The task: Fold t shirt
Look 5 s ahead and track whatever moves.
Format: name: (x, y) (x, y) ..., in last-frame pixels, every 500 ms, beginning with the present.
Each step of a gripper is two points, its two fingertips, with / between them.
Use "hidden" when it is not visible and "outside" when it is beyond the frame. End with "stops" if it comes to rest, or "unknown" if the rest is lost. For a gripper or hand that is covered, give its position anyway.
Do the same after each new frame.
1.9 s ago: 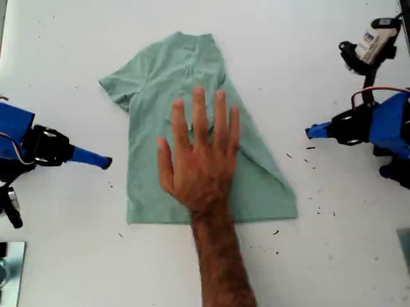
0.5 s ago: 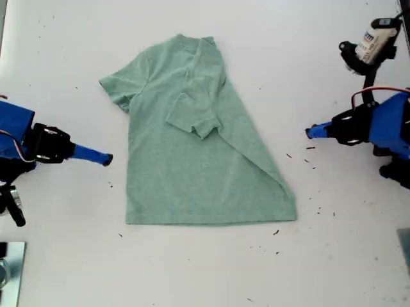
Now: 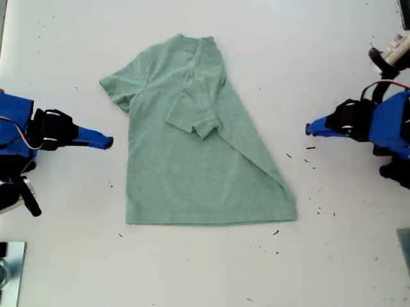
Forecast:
green t-shirt: (195, 141) (195, 141) (195, 141) (194, 140) (189, 137) (184, 133) (185, 136) (194, 146) stops
robot's left gripper: (109, 147)/(109, 147) (100, 129)/(100, 129) (93, 81)/(94, 81) (98, 69)/(126, 66) (105, 80)/(128, 78) (116, 68)/(117, 68) (134, 56)/(135, 56) (203, 92)/(216, 93) (132, 25)/(151, 19) (108, 131)/(108, 131) (110, 134)/(110, 134)
robot's right gripper: (314, 132)/(311, 130) (315, 129)/(314, 128) (315, 128)/(314, 127) (315, 130)/(314, 129) (315, 130)/(313, 129) (315, 130)/(313, 129) (315, 130)/(313, 129) (315, 132)/(313, 131) (315, 132)/(313, 131) (317, 126)/(316, 126) (301, 124)/(293, 128)

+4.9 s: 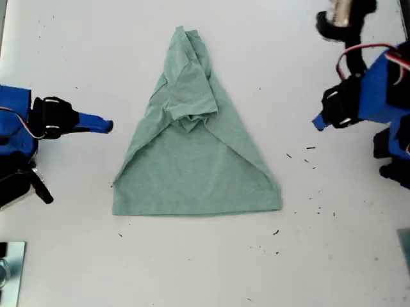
robot's left gripper: (110, 133)/(110, 133) (110, 134)/(110, 134) (110, 134)/(110, 134) (110, 134)/(110, 134) (110, 134)/(110, 134) (110, 134)/(110, 134) (110, 133)/(110, 133) (110, 133)/(110, 133) (110, 133)/(110, 133) (108, 135)/(108, 135) (84, 149)/(84, 149)
robot's right gripper: (318, 121)/(316, 121) (293, 148)/(269, 163) (276, 171)/(258, 184) (273, 170)/(257, 181) (276, 174)/(270, 178) (273, 175)/(273, 175) (271, 171)/(271, 171) (200, 185)/(199, 186) (221, 166)/(210, 179) (308, 124)/(306, 125) (315, 120)/(314, 120)

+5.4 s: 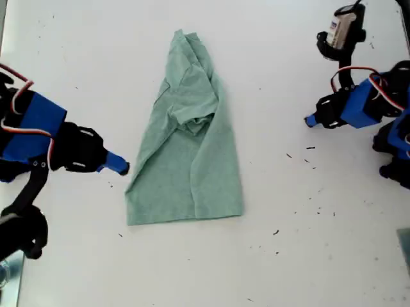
green t-shirt: (188, 144) (187, 144) (187, 144) (186, 144) (186, 144) (185, 144) (172, 148) (197, 140) (199, 141) stops
robot's left gripper: (107, 168)/(121, 170) (117, 174)/(138, 178) (121, 180)/(121, 180) (114, 170)/(114, 170) (111, 167)/(127, 168) (123, 183)/(132, 184) (116, 172)/(116, 173) (199, 178)/(199, 178) (219, 176)/(237, 186) (136, 138)/(139, 138) (111, 146)/(111, 146)

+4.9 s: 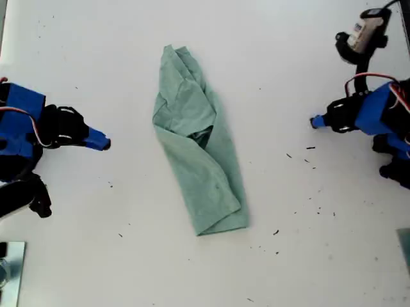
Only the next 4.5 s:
green t-shirt: (199, 143) (199, 143) (199, 143) (200, 143) (201, 150) (202, 162) (198, 139) (195, 124) stops
robot's left gripper: (109, 146)/(109, 146) (173, 197)/(191, 204) (180, 203)/(201, 212) (187, 202)/(192, 205) (194, 213)/(194, 213) (196, 224)/(196, 224) (188, 121)/(194, 122) (122, 67)/(131, 60) (107, 109)/(107, 108) (110, 140)/(114, 139)
robot's right gripper: (317, 119)/(316, 120) (284, 145)/(271, 158) (261, 167)/(242, 184) (239, 195)/(230, 202) (232, 208)/(231, 209) (230, 217)/(230, 218) (207, 79)/(194, 84) (281, 6)/(268, 1) (328, 79)/(324, 79) (324, 107)/(322, 107)

